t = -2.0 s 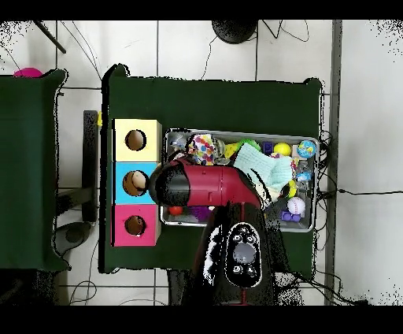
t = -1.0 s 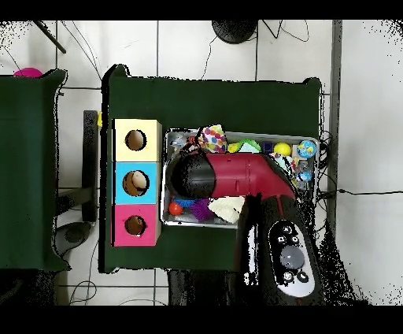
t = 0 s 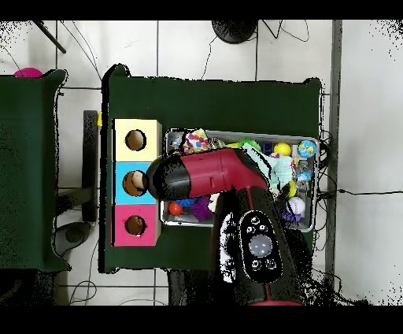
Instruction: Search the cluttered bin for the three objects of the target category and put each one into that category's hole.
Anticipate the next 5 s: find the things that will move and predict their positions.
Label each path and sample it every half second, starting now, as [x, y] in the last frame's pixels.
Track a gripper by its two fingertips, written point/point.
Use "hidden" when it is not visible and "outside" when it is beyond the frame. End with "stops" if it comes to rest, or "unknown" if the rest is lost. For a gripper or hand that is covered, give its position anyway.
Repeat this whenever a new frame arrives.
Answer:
polka-dot cloth: [197, 148] [191, 154] [189, 155] [190, 155] [194, 158] [188, 159] [185, 162] [183, 163] [183, 163] [183, 163] hidden
gripper: [187, 157]/[199, 163] [178, 163]/[189, 167] [176, 161]/[187, 164] [179, 154]/[190, 162] [185, 157]/[194, 166] [178, 158]/[186, 168] [161, 160]/[169, 170] [150, 165]/[156, 177] [154, 165]/[159, 176] [193, 147]/[201, 158] [202, 140]/[212, 151]

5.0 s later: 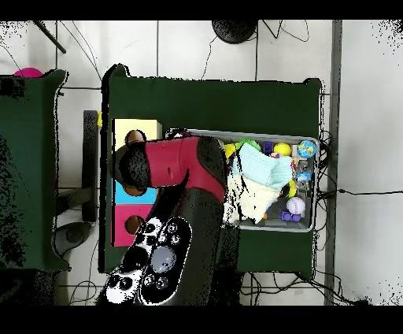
gripper: [202, 140]/[212, 150] [193, 161]/[203, 171] [200, 187]/[209, 196] [216, 208]/[224, 219] [234, 221]/[242, 233] [257, 215]/[266, 227] [266, 198]/[276, 209] [262, 181]/[272, 190] [250, 178]/[261, 185] [243, 165]/[254, 170] [260, 153]/[271, 158]

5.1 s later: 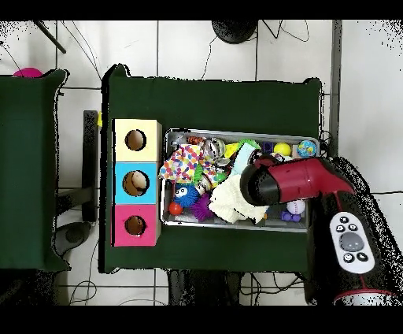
light blue cloth: [261, 169] [260, 169] [252, 172] [241, 177] [229, 182] [210, 187] [198, 193] [195, 195] [198, 195] hidden [198, 195]
cream cloth: [242, 198] [242, 199] [240, 200] [234, 203] [228, 205] [216, 207] [206, 209] [206, 212] [212, 210] [216, 209] [216, 209]
yellow ball: hidden hidden hidden hidden hidden [186, 208] [174, 212] hidden hidden [171, 213] [171, 213]
gripper: [267, 151]/[279, 157] [280, 161]/[290, 167] [262, 180]/[273, 186] [246, 182]/[257, 187] [228, 185]/[238, 190] [200, 195]/[210, 201] [183, 196]/[192, 202] [192, 198]/[202, 204] [205, 192]/[216, 200] [217, 177]/[229, 187] [256, 169]/[268, 179]

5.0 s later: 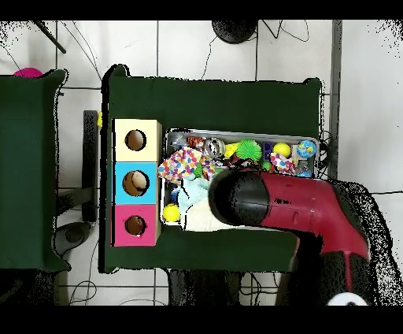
polka-dot cloth: [283, 164] [283, 164] [283, 164] [283, 164] [283, 164] [283, 164] [283, 164] [283, 166] [282, 171] [280, 172] hidden
gripper: [256, 169]/[268, 179] [302, 176]/[312, 187] [310, 194]/[320, 204] [283, 190]/[292, 198] [266, 177]/[277, 182] [263, 168]/[274, 173] [271, 159]/[283, 164] [284, 155]/[296, 160] [285, 162]/[296, 167] [283, 167]/[291, 170] [284, 167]/[284, 167]

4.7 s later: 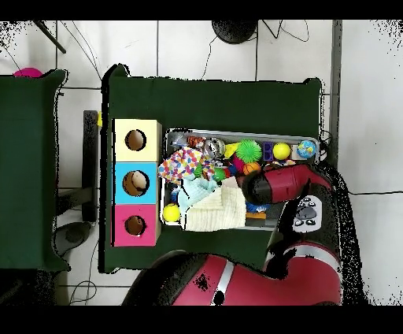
polka-dot cloth: [279, 172] hidden hidden hidden hidden hidden hidden hidden hidden [247, 179] [247, 179]
gripper: [285, 168]/[286, 168] [284, 166]/[284, 166] [276, 172]/[276, 172] [257, 176]/[257, 176] [235, 177]/[235, 177] [216, 186]/[216, 186] [200, 185]/[202, 187] [197, 182]/[205, 191] [224, 181]/[232, 190] [262, 181]/[269, 191] [291, 182]/[298, 193]

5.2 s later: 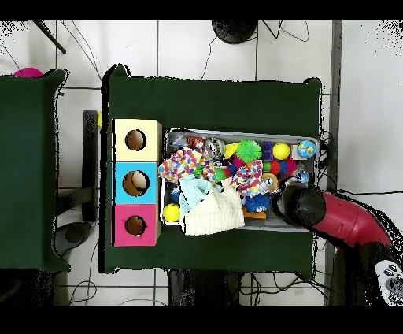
gripper: [292, 183]/[299, 194] [289, 178]/[298, 187] [283, 169]/[293, 177] [280, 167]/[291, 174] [281, 169]/[291, 176] [285, 167]/[295, 173] [282, 163]/[293, 169] [282, 163]/[292, 169] [282, 162]/[293, 167] [288, 164]/[288, 164] [288, 164]/[288, 164]

